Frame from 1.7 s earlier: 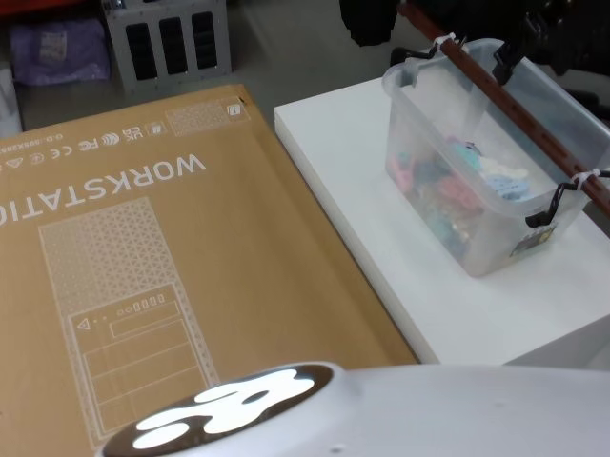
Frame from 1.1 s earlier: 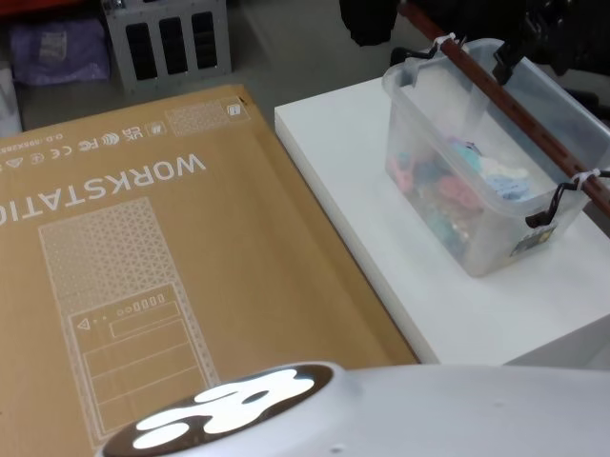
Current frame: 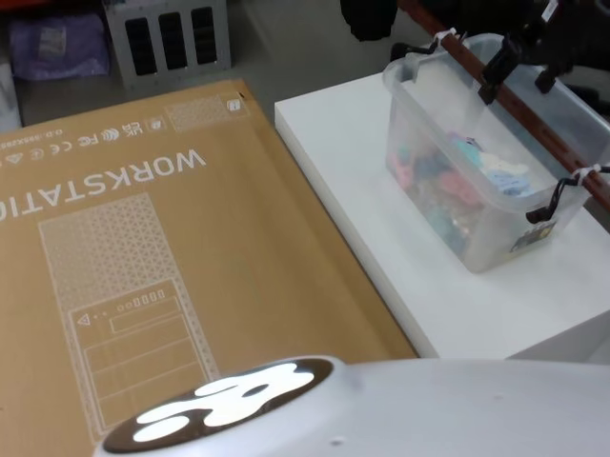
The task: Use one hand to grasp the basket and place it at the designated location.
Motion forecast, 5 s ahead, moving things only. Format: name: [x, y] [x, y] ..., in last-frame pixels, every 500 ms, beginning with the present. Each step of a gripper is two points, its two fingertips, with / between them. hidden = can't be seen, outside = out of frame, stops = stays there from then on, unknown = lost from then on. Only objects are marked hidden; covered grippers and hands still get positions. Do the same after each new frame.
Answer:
clear plastic basket with brown handle: [494, 155] [494, 155] [494, 155] [494, 155] [495, 154] [493, 142] [485, 115] [478, 106] [465, 102] [426, 103] [383, 117]
robot's right gripper: [527, 126]/[492, 77] [524, 142]/[488, 97] [524, 150]/[489, 107] [517, 137]/[496, 110] [512, 127]/[503, 116] [510, 115]/[502, 104] [507, 84]/[497, 72] [499, 76]/[488, 64] [480, 73]/[467, 62] [440, 79]/[425, 70] [407, 89]/[390, 81]

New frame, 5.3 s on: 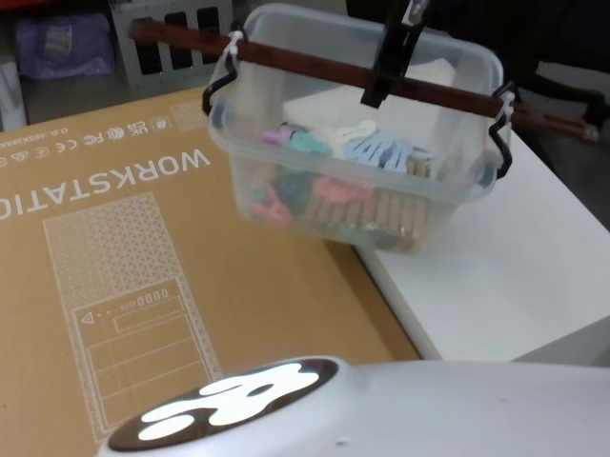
clear plastic basket with brown handle: [355, 130] [330, 163] [298, 215] [270, 256] [248, 282] [238, 304] [226, 309] stops
robot's right gripper: [377, 107]/[359, 101] [348, 138]/[329, 134] [319, 183]/[299, 184] [293, 217]/[274, 220] [274, 249]/[254, 253] [265, 280]/[246, 284] [251, 291]/[232, 296] [245, 300]/[226, 304] [250, 304]/[231, 308] [265, 293]/[212, 303] [278, 273]/[201, 284]

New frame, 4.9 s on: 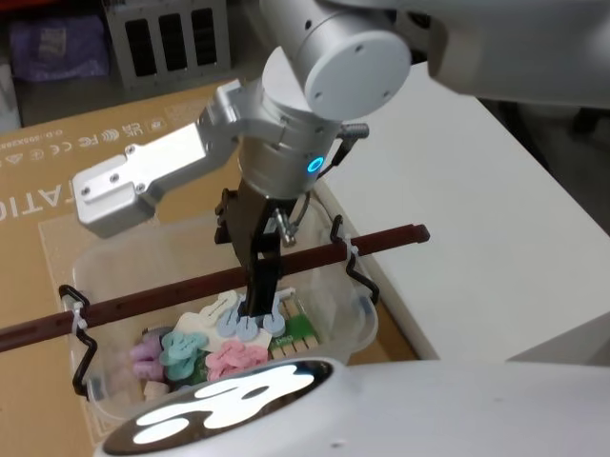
clear plastic basket with brown handle: [223, 311] [223, 311] [223, 311] [223, 311] [223, 311] [223, 311] [223, 311] [224, 306] [226, 296] [234, 280] [248, 243]
robot's right gripper: [277, 277]/[200, 288] [285, 256]/[206, 263] [288, 254]/[208, 260] [274, 265]/[194, 274] [262, 274]/[184, 285] [263, 280]/[187, 293] [260, 285]/[198, 296] [242, 288]/[215, 292] [240, 285]/[221, 288] [248, 263]/[229, 265] [259, 214]/[239, 214]

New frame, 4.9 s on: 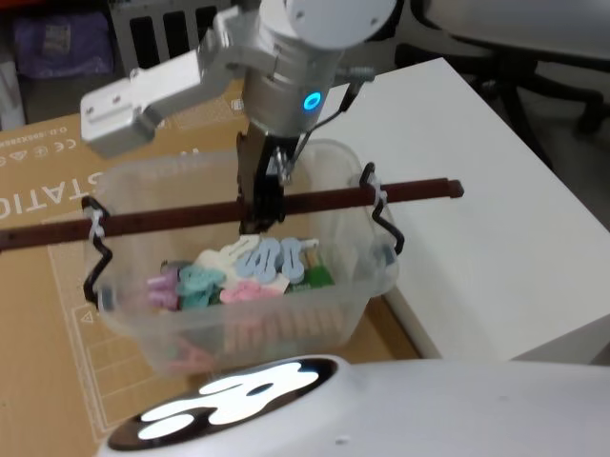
clear plastic basket with brown handle: [246, 254] [258, 200] [279, 130] [326, 97] [381, 66] [429, 55] [459, 59] [477, 72] [486, 86] [489, 102] [484, 126]
robot's right gripper: [256, 229]/[237, 230] [274, 168]/[255, 165] [302, 92]/[284, 85] [335, 47]/[320, 37] [391, 7]/outside outside [461, 11]/outside [488, 35]/[479, 24] [497, 51]/[488, 39] [495, 73]/[487, 62] [490, 92]/[483, 82]

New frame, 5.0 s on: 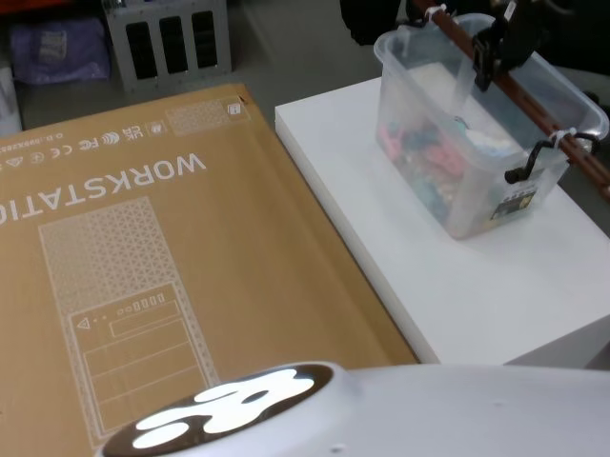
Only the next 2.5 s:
robot's right gripper: [490, 92]/[483, 82] [488, 101]/[480, 90] [491, 87]/[477, 67] [501, 89]/[472, 47] [512, 63]/[480, 11] [512, 57]/[480, 4]

